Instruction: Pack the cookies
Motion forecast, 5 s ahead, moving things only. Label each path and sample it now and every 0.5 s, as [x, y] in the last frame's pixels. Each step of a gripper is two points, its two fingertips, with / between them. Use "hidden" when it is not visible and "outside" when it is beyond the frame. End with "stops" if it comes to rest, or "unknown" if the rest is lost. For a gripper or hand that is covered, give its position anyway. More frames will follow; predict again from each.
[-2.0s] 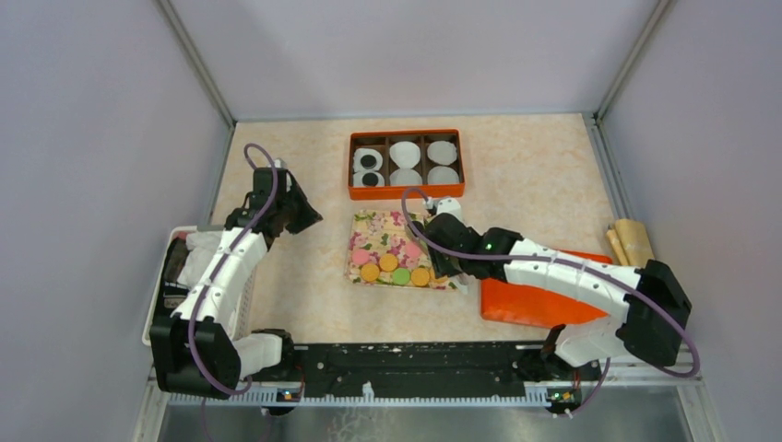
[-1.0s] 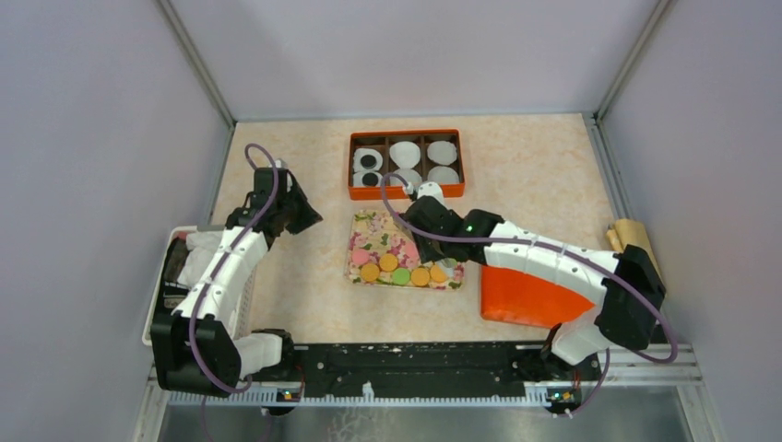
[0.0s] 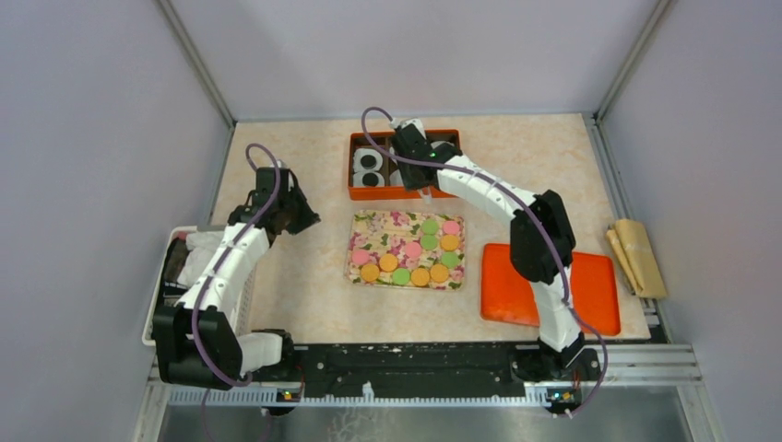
metal tongs: [417, 168] [416, 164] [430, 167] [432, 200] [430, 240] [428, 281] [423, 290] [413, 265] [420, 216] [421, 197] [420, 197]
orange cookie: [389, 261] [389, 261] [389, 261] [389, 261] [389, 261] [389, 261] [387, 260] [382, 236] hidden hidden hidden
robot's right gripper: [413, 182]/[424, 179] [411, 176]/[426, 171] [422, 182]/[435, 178] [434, 235]/[447, 229] [431, 283]/[444, 276] [423, 299]/[436, 291] [416, 295]/[423, 291] [408, 266]/[418, 260] [422, 207]/[432, 204] [416, 205]/[426, 201] [412, 206]/[427, 200]

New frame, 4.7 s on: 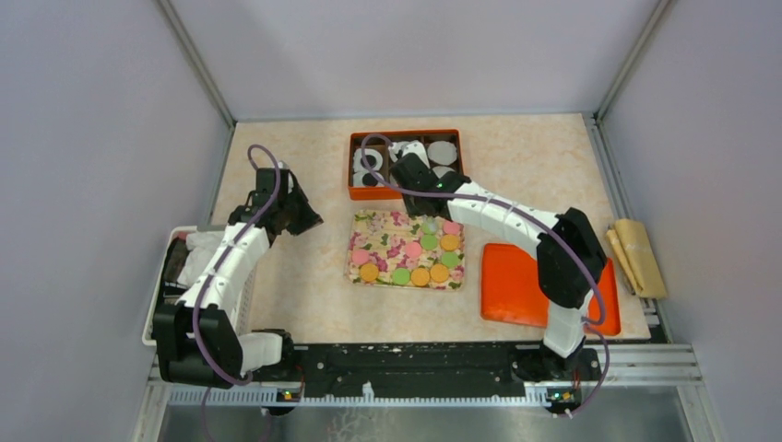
metal tongs: [420, 197] [420, 198] [431, 218] [445, 269] [448, 295] [437, 295] [438, 292] [432, 282] [429, 249] [453, 183] [450, 169]
pink cookie: [413, 249] [413, 249] [413, 249] [413, 249] [413, 249] [413, 249] [411, 248] [408, 243] [402, 226] hidden hidden
robot's right gripper: [416, 205]/[426, 201] [412, 205]/[427, 200] [414, 213]/[427, 208] [438, 286]/[451, 279] [440, 302]/[453, 296] [431, 296]/[444, 291] [434, 293]/[447, 288] [429, 283]/[441, 279] [421, 257]/[433, 252] [448, 180]/[460, 178] [450, 174]/[461, 172]

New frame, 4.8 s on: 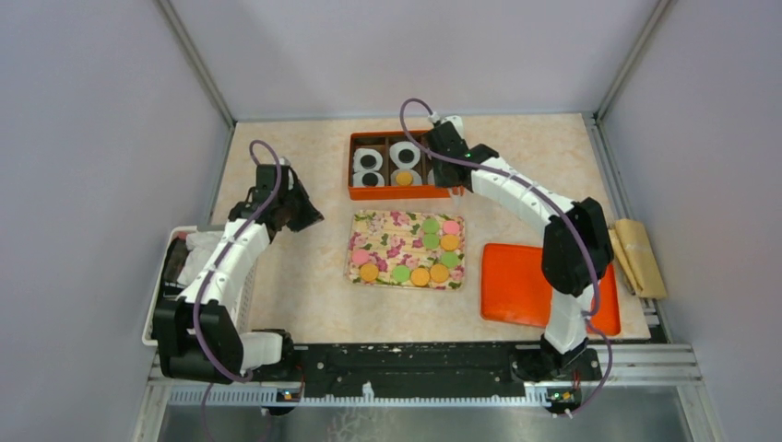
metal tongs: [450, 171] [450, 166] [450, 165] [455, 159] [459, 204] [460, 253] [454, 257] [448, 254] [450, 233] [453, 208] [455, 197]
robot's right gripper: [445, 179]/[457, 177] [446, 174]/[456, 172] [444, 176]/[455, 174] [444, 171]/[456, 169] [436, 202]/[448, 199] [456, 266]/[468, 262] [448, 265]/[461, 262] [444, 262]/[456, 259] [435, 233]/[447, 230] [452, 197]/[464, 195] [450, 199]/[461, 198]

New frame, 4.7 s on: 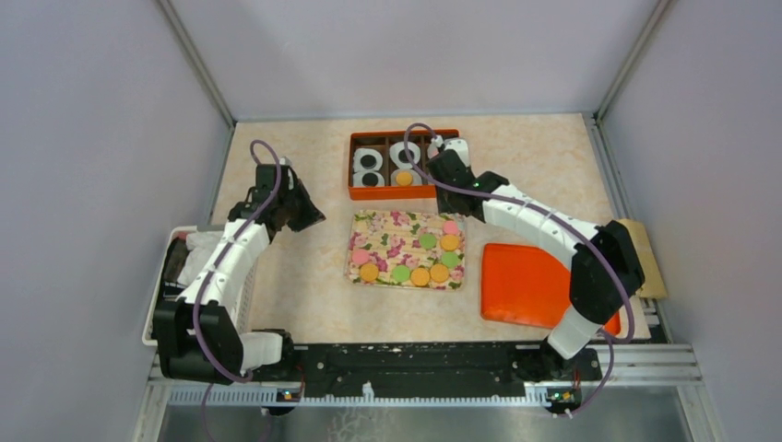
metal tongs: [455, 198] [455, 196] [456, 193] [467, 181] [484, 165] [516, 156] [533, 166] [549, 175] stops
robot's left gripper: [323, 217]/[323, 217] [323, 217]/[323, 217] [323, 218]/[323, 218] [324, 218]/[324, 218] [325, 215]/[325, 215] [328, 214]/[328, 214] [330, 214]/[330, 214] [330, 213]/[330, 213] [331, 212]/[331, 212] [331, 203]/[333, 202] [332, 204]/[333, 203]
robot's right gripper: [448, 201]/[460, 200] [450, 199]/[462, 198] [448, 202]/[461, 200] [450, 198]/[463, 197] [480, 172]/[492, 172] [517, 166]/[527, 166] [536, 186]/[546, 186] [537, 184]/[558, 186] [541, 163]/[564, 166] [484, 215]/[502, 214] [480, 265]/[496, 265]

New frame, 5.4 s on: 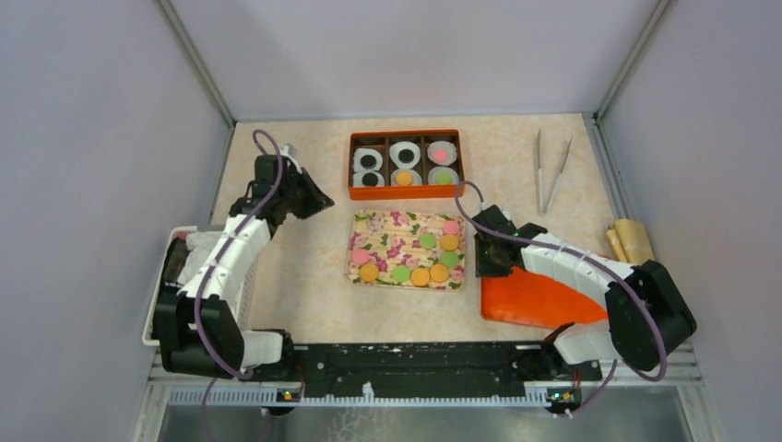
orange lid: [550, 288] [550, 288] [530, 279] [495, 272] [465, 265] [457, 263] [459, 262] [457, 250] [454, 238] [455, 226] [456, 210]
robot's left gripper: [331, 203]/[332, 202] [336, 203]/[337, 203] [358, 205]/[363, 203] [382, 221]/[391, 217] [403, 240]/[410, 235] [416, 253]/[423, 248] [423, 258]/[425, 256] [425, 249]/[427, 247] [426, 238]/[428, 236] [425, 235]/[427, 233] [421, 228]/[423, 226]
robot's right gripper: [479, 274]/[487, 274] [480, 277]/[481, 277] [474, 283]/[474, 283] [445, 284]/[445, 284] [422, 285]/[422, 285] [410, 282]/[410, 282] [406, 291]/[406, 291] [398, 280]/[406, 271] [415, 284]/[422, 275] [428, 275]/[434, 268] [431, 265]/[433, 263]

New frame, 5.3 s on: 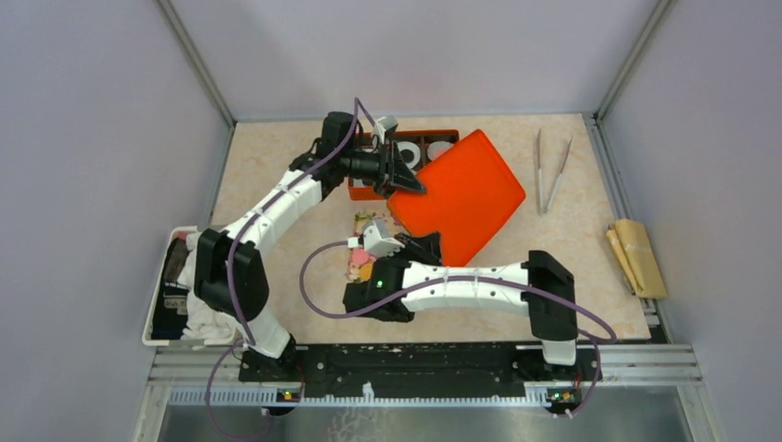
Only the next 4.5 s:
orange lid: [457, 199] [441, 195] [433, 188] [430, 158] [406, 142] [393, 144] [396, 148] [401, 150] [406, 151] [412, 153]
robot's left gripper: [423, 191]/[425, 188] [376, 140]/[379, 134] [354, 114]/[354, 114] [315, 112]/[315, 112] [307, 132]/[307, 132] [314, 146]/[314, 146] [322, 160]/[322, 160] [346, 165]/[346, 165] [364, 184]/[364, 184] [373, 192]/[373, 192]
robot's right gripper: [432, 236]/[435, 234] [427, 210]/[432, 208] [427, 201]/[432, 199] [446, 132]/[451, 132] [422, 126]/[424, 127] [424, 126]/[425, 128] [428, 137]/[429, 139] [439, 138]/[439, 141] [446, 142]/[447, 144] [451, 148]/[452, 152]

